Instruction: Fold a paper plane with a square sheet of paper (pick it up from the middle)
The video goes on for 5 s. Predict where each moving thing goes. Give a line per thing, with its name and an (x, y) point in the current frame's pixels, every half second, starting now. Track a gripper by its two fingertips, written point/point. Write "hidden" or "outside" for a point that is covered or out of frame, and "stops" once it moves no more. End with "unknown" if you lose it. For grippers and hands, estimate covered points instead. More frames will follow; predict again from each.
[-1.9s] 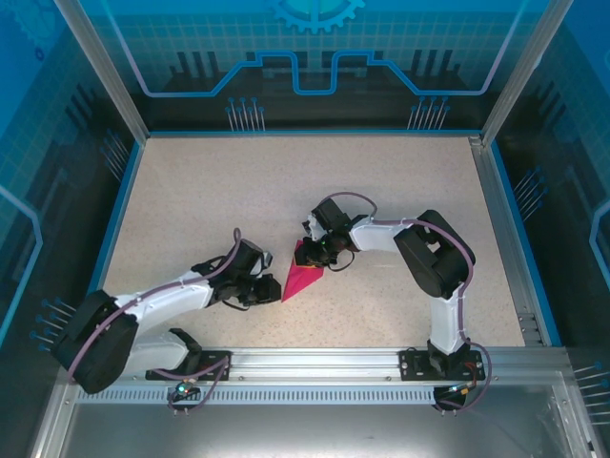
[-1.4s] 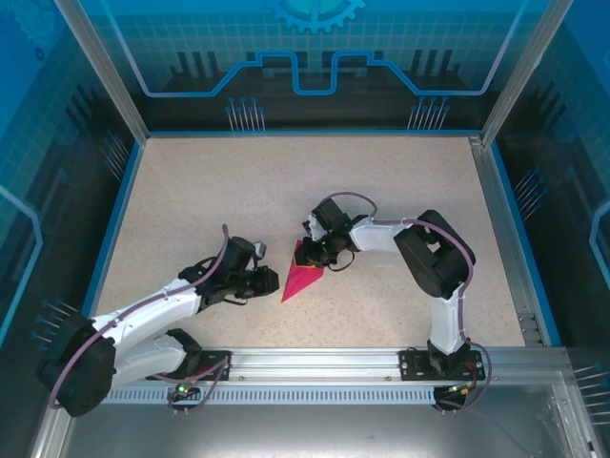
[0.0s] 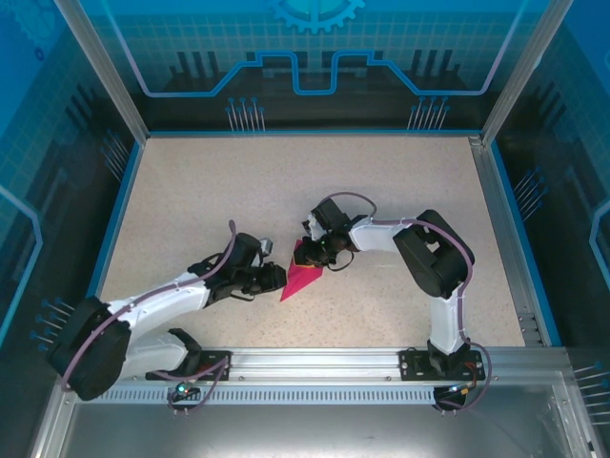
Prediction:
robot's left gripper: (281, 281)/(286, 280) (295, 280)/(299, 279) (292, 287)/(295, 286) (289, 287)/(293, 286) stops
robot's right gripper: (296, 265)/(301, 265) (296, 264)/(300, 265) (296, 264)/(300, 265) (296, 264)/(300, 265) (295, 262)/(301, 263) (300, 272)/(301, 273) (293, 278)/(295, 279) (294, 276)/(297, 277) (300, 268)/(303, 269) (294, 270)/(298, 271) (302, 256)/(305, 257)

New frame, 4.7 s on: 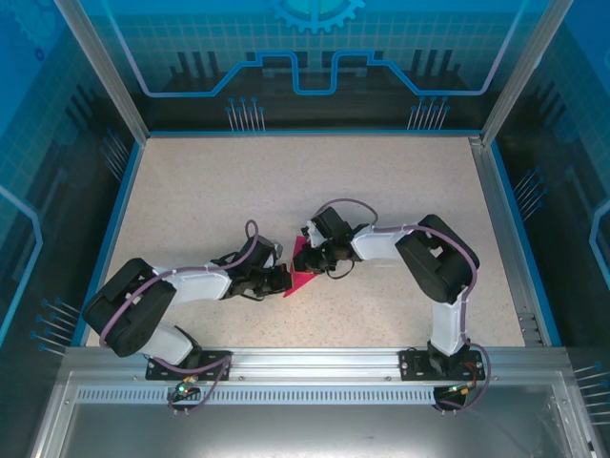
robot's right gripper: (296, 269)/(299, 269) (303, 251)/(306, 252) (313, 237)/(317, 238) (311, 231)/(315, 232) (299, 261)/(303, 262) stops

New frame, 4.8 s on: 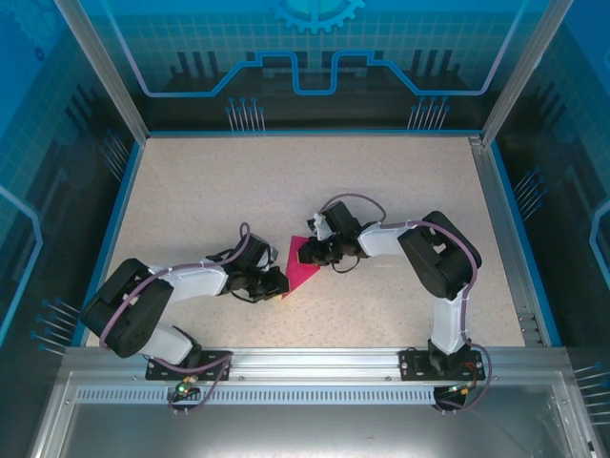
robot's left gripper: (285, 292)/(288, 290) (282, 292)/(287, 290) (287, 280)/(291, 279) (287, 275)/(292, 273) (288, 272)/(298, 268) (291, 270)/(301, 267) (290, 273)/(299, 271) stops
robot's right gripper: (299, 261)/(302, 262) (299, 261)/(302, 262) (300, 263)/(303, 263) (307, 269)/(311, 268) (326, 266)/(335, 266) (325, 269)/(336, 271) (323, 268)/(330, 270) (322, 268)/(330, 271) (322, 267)/(330, 271) (319, 267)/(328, 271) (313, 263)/(323, 267)

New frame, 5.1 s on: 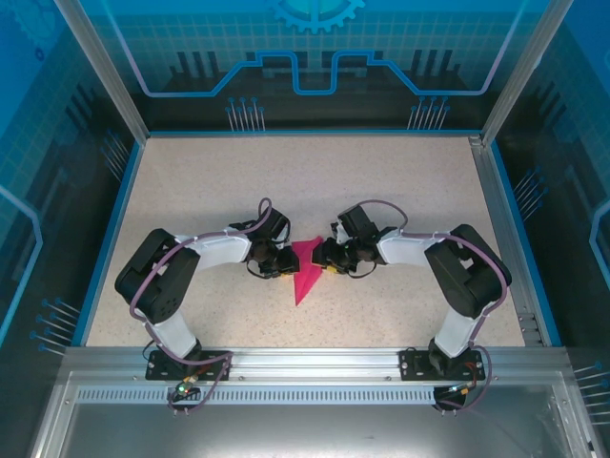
pink folded paper: (306, 265) (303, 262) (303, 262) (303, 261) (303, 259) (303, 259) (306, 256) (325, 246) (342, 241) (331, 251) (323, 266)
robot's left gripper: (291, 273)/(297, 272) (291, 273)/(296, 272) (291, 273)/(296, 272) (291, 273)/(296, 272) (291, 273)/(296, 272) (291, 273)/(296, 272) (290, 274)/(296, 272) (268, 251)/(277, 248) (252, 255)/(262, 248) (239, 260)/(252, 252) (237, 263)/(252, 254)
robot's right gripper: (313, 262)/(323, 266) (306, 255)/(316, 260) (304, 265)/(315, 271) (302, 257)/(313, 263) (300, 259)/(310, 264) (302, 264)/(307, 266) (305, 270)/(306, 270) (330, 246)/(330, 246) (351, 245)/(352, 245) (339, 259)/(340, 258) (322, 281)/(327, 277)

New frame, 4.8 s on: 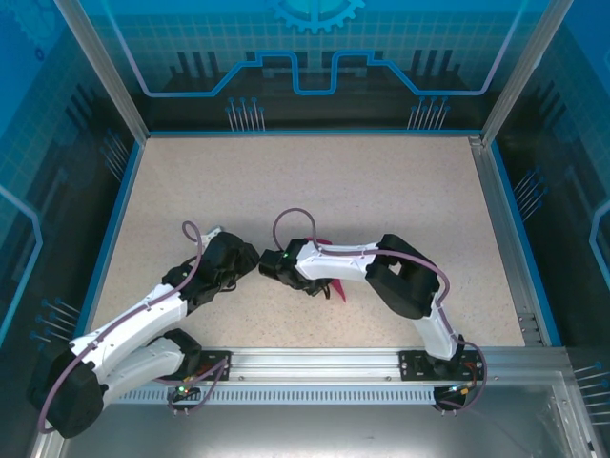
pink folded paper: (324, 264) (320, 269) (318, 271) (317, 271) (317, 271) (317, 271) (316, 272) (314, 276) stops
robot's left gripper: (237, 262)/(251, 253) (239, 267)/(255, 257) (244, 272)/(260, 263) (247, 274)/(263, 265) (248, 275)/(265, 265) (253, 264)/(269, 254) (258, 262)/(273, 252) (266, 268)/(282, 259) (275, 276)/(291, 267) (276, 277)/(292, 268) (281, 276)/(298, 269)
robot's right gripper: (328, 275)/(331, 272) (312, 288)/(326, 280) (303, 285)/(320, 278) (302, 284)/(322, 277) (314, 284)/(337, 278) (318, 268)/(339, 264) (311, 271)/(329, 268) (317, 278)/(327, 278) (333, 277)/(345, 278) (323, 276)/(327, 276) (324, 287)/(329, 287)

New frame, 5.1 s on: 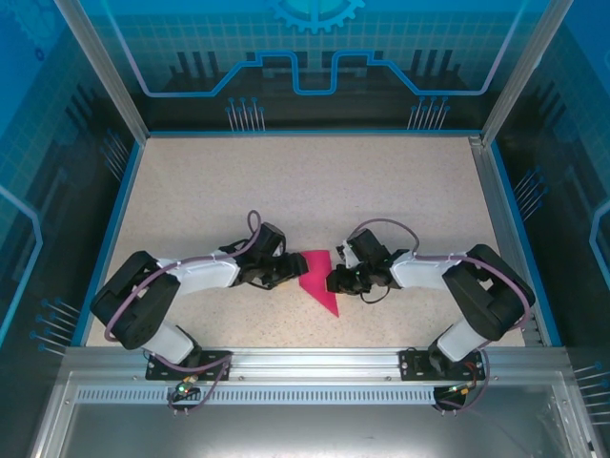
robot's left gripper: (288, 277)/(305, 270) (302, 279)/(317, 272) (295, 279)/(312, 271) (300, 283)/(315, 275) (309, 277)/(314, 274) (315, 271)/(315, 270) stops
robot's right gripper: (327, 288)/(332, 288) (327, 287)/(332, 288) (329, 285)/(333, 287) (329, 285)/(333, 286) (328, 284)/(333, 286) (340, 279)/(354, 278) (326, 306)/(340, 289) (323, 294)/(332, 284) (322, 291)/(329, 283) (322, 290)/(328, 283) (324, 287)/(326, 285)

